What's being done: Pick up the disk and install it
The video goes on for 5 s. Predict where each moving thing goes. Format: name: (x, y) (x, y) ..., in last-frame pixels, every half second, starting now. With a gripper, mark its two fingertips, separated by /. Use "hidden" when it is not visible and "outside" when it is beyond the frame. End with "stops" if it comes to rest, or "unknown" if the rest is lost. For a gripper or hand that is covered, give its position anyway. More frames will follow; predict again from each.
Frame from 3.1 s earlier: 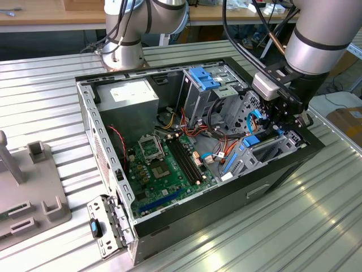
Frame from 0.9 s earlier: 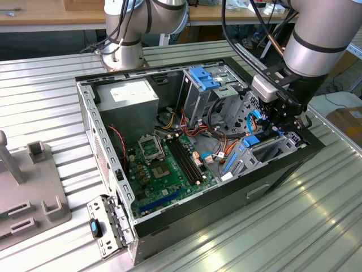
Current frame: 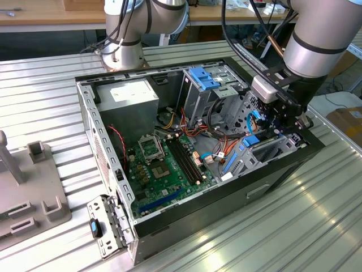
gripper: (267, 128)/(273, 134) (269, 124)/(276, 130) (273, 119)/(279, 126) (273, 119)/(279, 125) (271, 120)/(278, 127) (269, 122)/(275, 128) stops

